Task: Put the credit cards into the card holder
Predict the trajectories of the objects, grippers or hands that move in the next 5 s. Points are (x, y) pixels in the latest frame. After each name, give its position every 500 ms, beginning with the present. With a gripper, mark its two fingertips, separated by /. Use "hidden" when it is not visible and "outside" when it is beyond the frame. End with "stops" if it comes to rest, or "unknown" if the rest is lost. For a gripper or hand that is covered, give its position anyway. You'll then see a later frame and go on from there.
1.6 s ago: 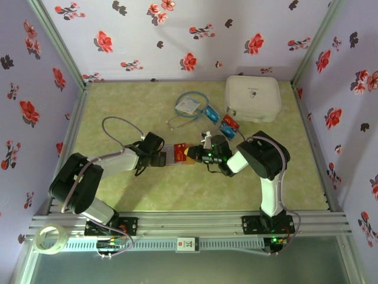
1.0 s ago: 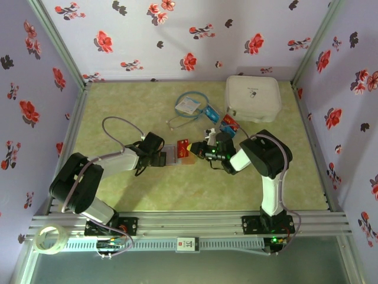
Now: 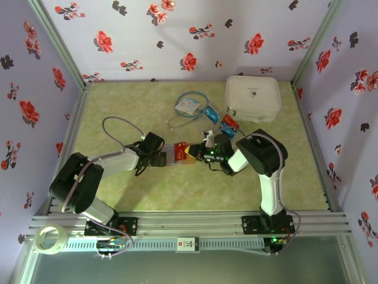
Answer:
robot's left gripper: (140, 157)/(160, 158) (140, 157)/(160, 158) (140, 157)/(161, 158) (141, 157)/(161, 158) (141, 157)/(161, 158) (141, 157)/(161, 158) (141, 156)/(161, 158) (141, 156)/(161, 158) (141, 156)/(161, 158) (141, 156)/(161, 157) (144, 150)/(164, 151)
robot's right gripper: (186, 151)/(186, 151) (185, 151)/(185, 151) (186, 152)/(186, 152) (186, 152)/(186, 152) (185, 153)/(185, 153) (185, 152)/(185, 153) (187, 152)/(187, 152) (187, 152)/(187, 152) (188, 151)/(188, 151) (190, 145)/(190, 145) (190, 144)/(190, 144)

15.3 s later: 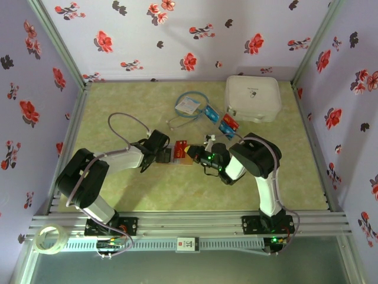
red credit card: (180, 149) (180, 149) (179, 150) (182, 147) (190, 139) (208, 124) (219, 128) hidden hidden hidden hidden
robot's left gripper: (145, 152)/(165, 154) (145, 152)/(165, 154) (145, 152)/(165, 154) (143, 153)/(163, 155) (141, 151)/(162, 152) (140, 145)/(160, 145) stops
robot's right gripper: (186, 149)/(186, 149) (185, 149)/(185, 150) (184, 150)/(184, 150) (185, 150)/(185, 150) (196, 132)/(196, 132) (212, 112)/(212, 112) (222, 129)/(223, 129) (224, 131)/(224, 130) (221, 132)/(222, 132) (222, 135)/(222, 135) (217, 135)/(225, 131)

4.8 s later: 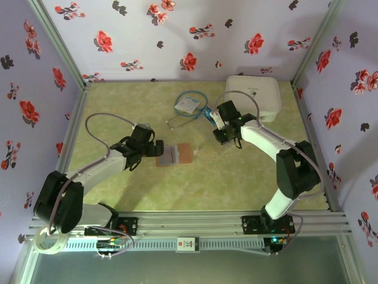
robot's left gripper: (138, 146)/(159, 145) (139, 147)/(159, 146) (140, 152)/(159, 149) (145, 152)/(164, 149) (150, 155)/(168, 152) (151, 154)/(169, 151) (161, 150)/(177, 148) (174, 147)/(189, 145) (171, 151)/(187, 148) (170, 150)/(186, 147) (168, 149)/(184, 146)
robot's right gripper: (220, 136)/(223, 135) (211, 130)/(220, 127) (195, 152)/(205, 151) (198, 150)/(198, 150) (198, 154)/(198, 154) (196, 155)/(196, 155) (195, 155)/(195, 155) (193, 154)/(194, 154) (198, 159)/(200, 159) (182, 160)/(182, 160) (181, 161)/(181, 161)

